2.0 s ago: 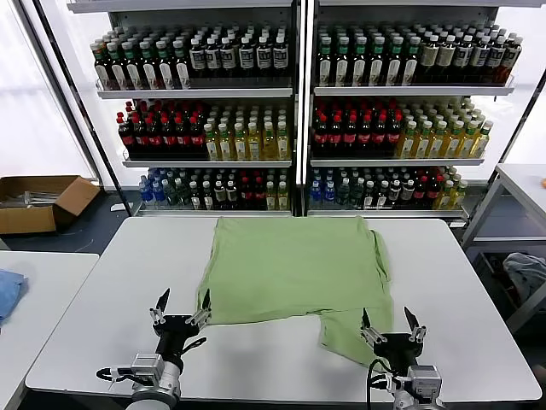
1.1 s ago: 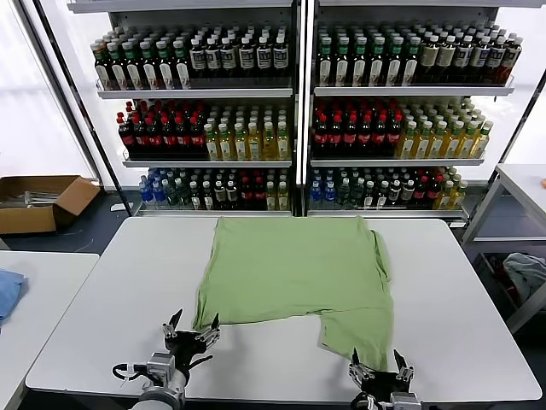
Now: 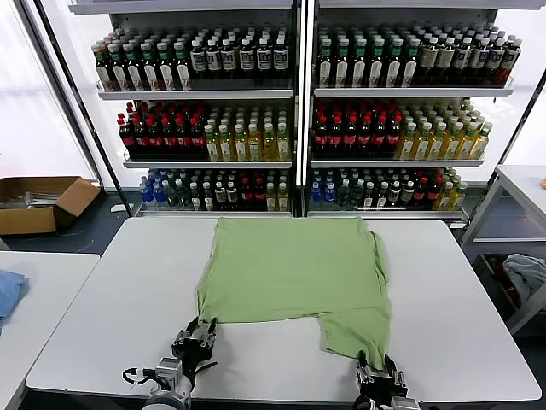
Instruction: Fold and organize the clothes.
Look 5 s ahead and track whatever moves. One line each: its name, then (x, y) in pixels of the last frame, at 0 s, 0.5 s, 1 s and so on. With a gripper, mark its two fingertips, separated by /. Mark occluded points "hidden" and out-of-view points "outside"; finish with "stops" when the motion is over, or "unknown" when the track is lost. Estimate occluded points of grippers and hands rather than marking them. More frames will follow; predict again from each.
green polo shirt: (300, 275) (300, 275) (297, 269) (296, 259) (295, 252) stops
robot's left gripper: (201, 321)/(215, 323) (210, 319)/(212, 320) (207, 295)/(209, 295) (213, 269)/(215, 269) (217, 255)/(219, 255) (217, 248)/(220, 248) (204, 250)/(226, 251) (193, 260)/(224, 262) (193, 262)/(224, 265) (192, 263)/(219, 266) (204, 273)/(214, 274)
robot's right gripper: (381, 366)/(363, 364) (375, 354)/(373, 354) (385, 316)/(383, 316) (383, 272)/(381, 272) (363, 241)/(361, 241) (358, 240)/(350, 241) (364, 233)/(338, 232) (391, 253)/(358, 253) (403, 274)/(371, 274) (393, 282)/(366, 281) (381, 291)/(373, 291)

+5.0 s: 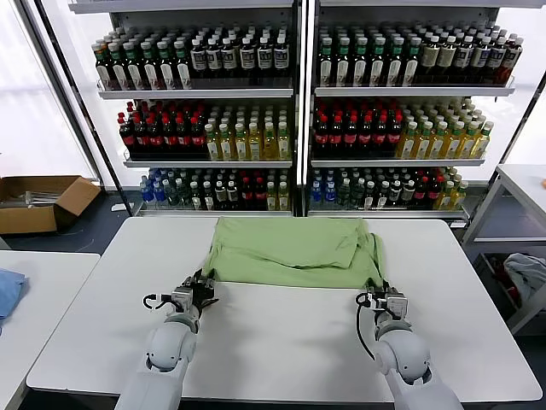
green polo shirt: (295, 250) (296, 256) (298, 274) (300, 299) (300, 312) stops
robot's left gripper: (204, 273)/(214, 274) (210, 278)/(212, 279) (197, 293)/(199, 293) (195, 341)/(197, 341) (190, 315)/(216, 318) (196, 270)/(232, 278) (195, 250)/(224, 255) (198, 248)/(226, 252) (205, 252)/(231, 256) (218, 258)/(232, 261) (228, 262)/(230, 263)
robot's right gripper: (381, 291)/(373, 291) (382, 293)/(380, 293) (399, 318)/(396, 318) (409, 358)/(396, 358) (437, 317)/(398, 315) (396, 245)/(362, 251) (375, 220)/(346, 225) (364, 227)/(337, 230) (365, 238)/(339, 240) (360, 246)/(344, 248) (354, 250)/(351, 251)

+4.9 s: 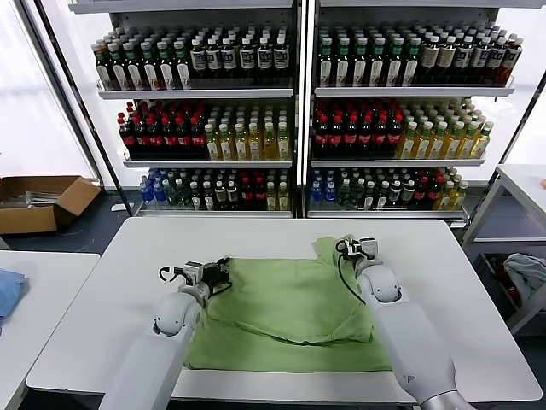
green polo shirt: (300, 313) (300, 313) (299, 312) (298, 316) (298, 327) (298, 330) (298, 331) (298, 331) (293, 331) (286, 330) (280, 329)
robot's left gripper: (227, 263)/(229, 263) (228, 255)/(229, 255) (219, 245)/(221, 245) (216, 261)/(218, 261) (210, 287)/(212, 287) (210, 304)/(212, 304) (202, 297)/(214, 300) (185, 295)/(217, 302) (182, 311)/(215, 312) (197, 320)/(214, 320) (191, 311)/(193, 311)
robot's right gripper: (354, 250)/(350, 251) (354, 236)/(352, 236) (358, 225)/(356, 225) (374, 256)/(371, 256) (385, 289)/(382, 289) (383, 311)/(381, 311) (389, 320)/(382, 321) (405, 299)/(375, 300) (409, 288)/(369, 289) (411, 282)/(370, 283) (412, 276)/(371, 276)

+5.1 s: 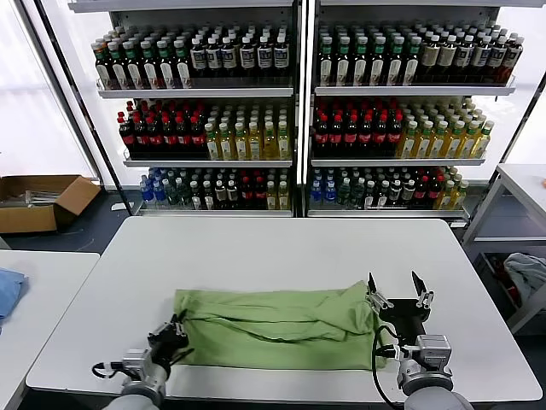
green polo shirt: (279, 329) (150, 314) (150, 314) (166, 313) (177, 314) (180, 314) (180, 314) (180, 314) (180, 314) (180, 314) (165, 312)
robot's left gripper: (179, 305)/(181, 305) (43, 273)/(46, 273) (103, 268)/(106, 268) (188, 278)/(190, 278) (221, 293)/(225, 294) (236, 295)/(257, 298) (164, 265)/(199, 264) (132, 282)/(166, 279) (124, 296)/(158, 292) (134, 305)/(160, 301) (143, 304)/(150, 303)
robot's right gripper: (411, 275)/(370, 275) (408, 271)/(368, 271) (419, 278)/(377, 276) (424, 292)/(382, 290) (418, 295)/(377, 293) (411, 293)/(370, 292) (401, 285)/(362, 285) stops

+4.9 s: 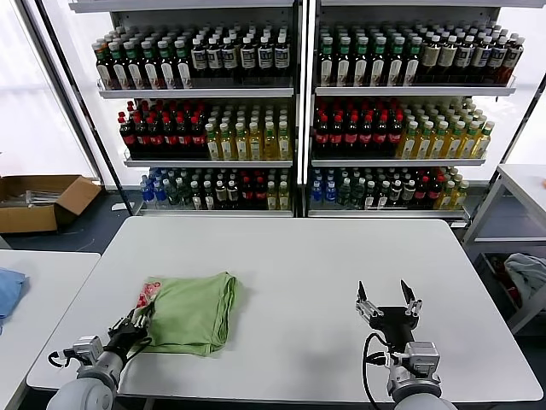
green polo shirt: (180, 314) (124, 307) (102, 301) (146, 299) (190, 297) (231, 308) (234, 308) (234, 308) (235, 308) (244, 306) (297, 303)
robot's left gripper: (143, 305)/(154, 304) (118, 294)/(120, 294) (21, 260)/(24, 260) (119, 267)/(122, 267) (230, 277)/(233, 278) (268, 271)/(283, 275) (224, 264)/(259, 271) (169, 265)/(206, 268) (156, 267)/(194, 269) (150, 271)/(189, 271) (158, 273)/(196, 273)
robot's right gripper: (401, 284)/(361, 284) (402, 280)/(362, 281) (399, 280)/(359, 281) (408, 286)/(368, 285) (408, 294)/(368, 293) (397, 299)/(358, 298) (345, 306)/(312, 304) (300, 314)/(271, 311) (283, 319)/(273, 318) (293, 305)/(290, 305) (348, 300)/(345, 300)

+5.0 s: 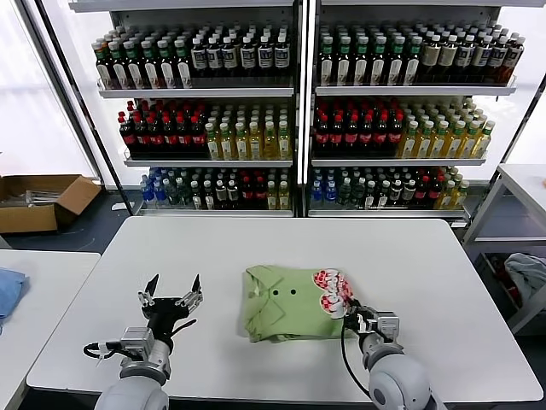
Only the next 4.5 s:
robot's left gripper: (159, 274)/(197, 274) (169, 282)/(207, 282) (174, 288)/(211, 288) (176, 290)/(214, 290) (173, 292)/(210, 291) (172, 297)/(210, 296) (173, 297)/(211, 297) (168, 293)/(206, 293) (154, 284)/(193, 280) (138, 283)/(179, 278)
robot's right gripper: (351, 300)/(348, 300) (363, 285)/(340, 287) (355, 302)/(322, 301) (353, 304)/(320, 301) (332, 279)/(299, 281) (307, 273)/(275, 278) (305, 285)/(274, 289) (314, 273)/(281, 275) (374, 270)/(339, 271) (415, 268)/(377, 268)

